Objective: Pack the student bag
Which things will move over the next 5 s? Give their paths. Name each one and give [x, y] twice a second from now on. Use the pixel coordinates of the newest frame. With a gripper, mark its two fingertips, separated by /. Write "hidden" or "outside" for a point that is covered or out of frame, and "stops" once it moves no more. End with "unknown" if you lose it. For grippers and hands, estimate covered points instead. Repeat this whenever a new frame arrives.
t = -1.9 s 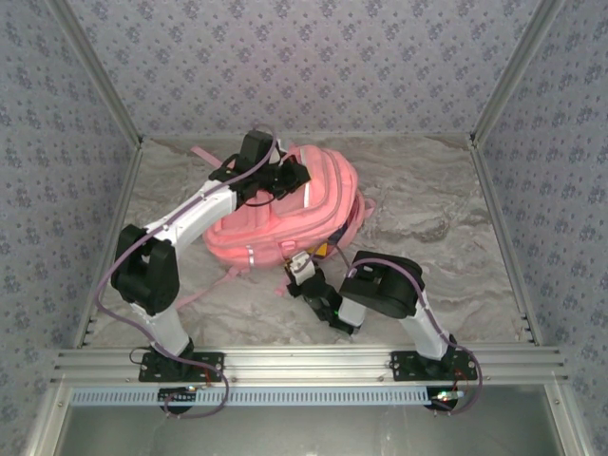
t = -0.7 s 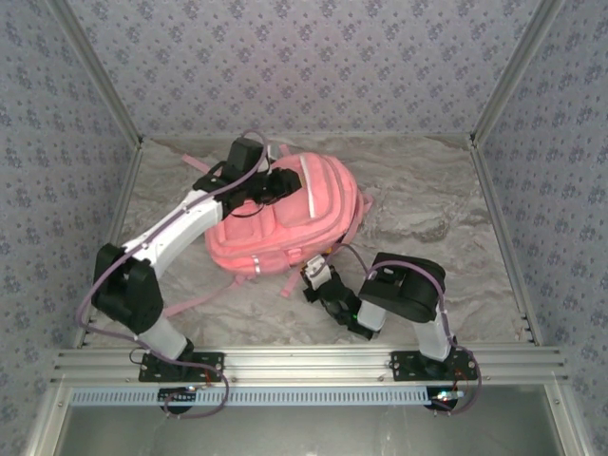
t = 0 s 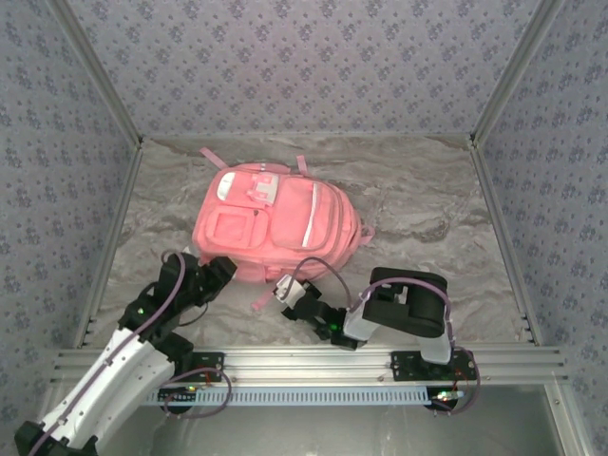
pink student backpack: [275, 221] [275, 221] [275, 220] [276, 219] [276, 216] [276, 209] [271, 209] stops
robot's left gripper: [225, 276]/[234, 265] [223, 277]/[230, 265] [221, 270]/[225, 265] [221, 262]/[221, 262] [221, 257]/[221, 257] [211, 247]/[219, 235] [221, 269]/[230, 256] [235, 269]/[241, 260] [236, 261]/[236, 261] stops
robot's right gripper: [283, 282]/[283, 282] [282, 283]/[282, 283] [285, 281]/[285, 280] [293, 282]/[293, 282] [308, 279]/[308, 278] [296, 283]/[296, 283] [265, 288]/[265, 288] [263, 289]/[263, 289] [263, 289]/[263, 289] [277, 290]/[277, 290] [288, 289]/[288, 289]

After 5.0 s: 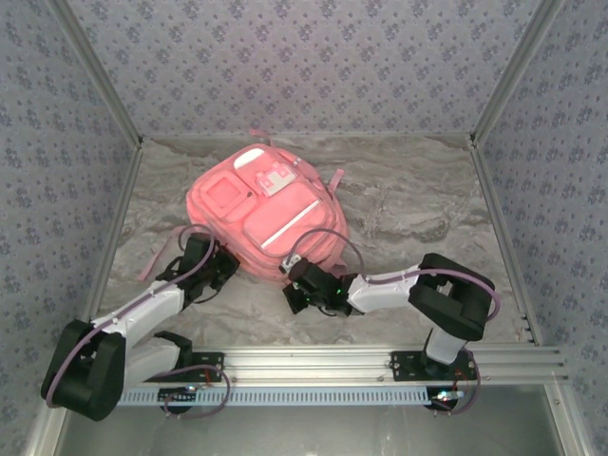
pink student backpack: [268, 212] [265, 211] [263, 209] [263, 209] [263, 209] [263, 209] [263, 209] [263, 209] [260, 208] [258, 208] [255, 207]
robot's left gripper: [235, 262]/[235, 262] [228, 256]/[228, 255] [217, 260]/[226, 248] [234, 272]/[242, 260] [242, 269]/[246, 263] [243, 267]/[243, 267] [242, 267]/[242, 267] [242, 266]/[242, 266] [239, 264]/[239, 264] [239, 263]/[239, 263] [205, 256]/[213, 244]
robot's right gripper: [288, 289]/[288, 289] [283, 289]/[283, 289] [260, 288]/[260, 288] [260, 288]/[260, 288] [260, 289]/[260, 288] [266, 289]/[266, 289] [276, 287]/[277, 287] [283, 282]/[283, 282] [280, 275]/[280, 275] [294, 273]/[294, 273] [258, 273]/[258, 272]

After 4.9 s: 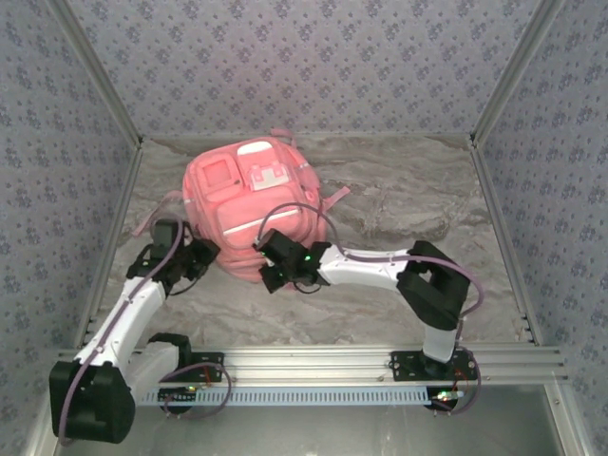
robot's left gripper: [213, 257]/[218, 251] [212, 275]/[219, 258] [223, 269]/[226, 259] [224, 262]/[224, 262] [225, 261]/[225, 261] [225, 260]/[225, 260] [229, 254]/[229, 254] [230, 253]/[230, 253] stops
robot's right gripper: [268, 273]/[268, 273] [250, 274]/[251, 273] [250, 275]/[250, 275] [254, 275]/[254, 275] [265, 275]/[265, 275] [271, 273]/[271, 273] [273, 276]/[273, 276] [282, 264]/[282, 264] [279, 266]/[279, 266] [286, 269]/[286, 269] [294, 266]/[294, 266]

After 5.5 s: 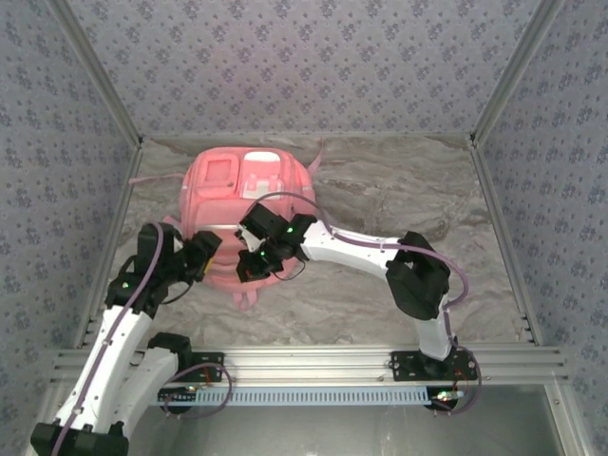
pink student backpack: [246, 215] [247, 215] [247, 215] [247, 215] [246, 215] [245, 216] [245, 217] [244, 217] [246, 217] [264, 218] [297, 224]
robot's left gripper: [212, 258]/[220, 242] [226, 273]/[233, 259] [225, 281]/[231, 269] [225, 274]/[225, 274] [223, 271]/[223, 271] [219, 270]/[219, 270] [218, 269]/[218, 269] [214, 271]/[214, 271] [215, 271]/[215, 271] [251, 273]/[251, 273] [283, 281]/[283, 281]
robot's right gripper: [242, 279]/[242, 279] [246, 283]/[246, 283] [249, 290]/[249, 290] [252, 291]/[252, 291] [265, 282]/[265, 282] [274, 276]/[274, 276] [283, 266]/[283, 266] [303, 251]/[304, 251] [313, 235]/[313, 235] [336, 232]/[337, 232] [371, 245]/[375, 245]

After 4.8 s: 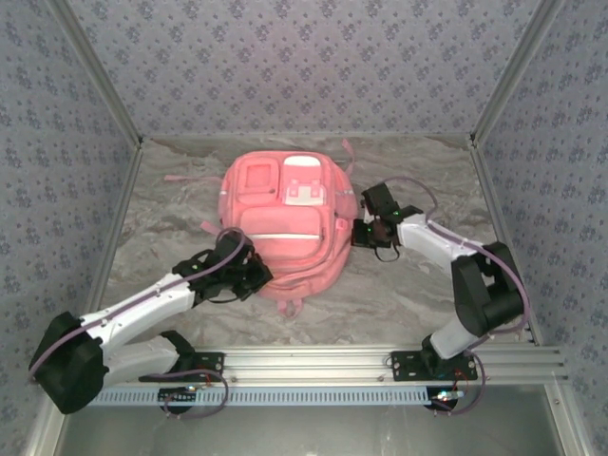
pink student backpack: [287, 221] [307, 226] stops
robot's left gripper: [270, 278]/[270, 278] [287, 282]/[287, 282] [283, 282]/[305, 267] [235, 223]/[269, 220] [162, 215]/[197, 210] [167, 229]/[198, 224] [175, 217]/[206, 214] stops
robot's right gripper: [358, 239]/[358, 239] [383, 235]/[404, 240] [388, 218]/[425, 223] [381, 206]/[417, 204] [394, 230]/[430, 224] [409, 229]/[443, 232] [405, 209]/[437, 210] [403, 214]/[435, 215] stops

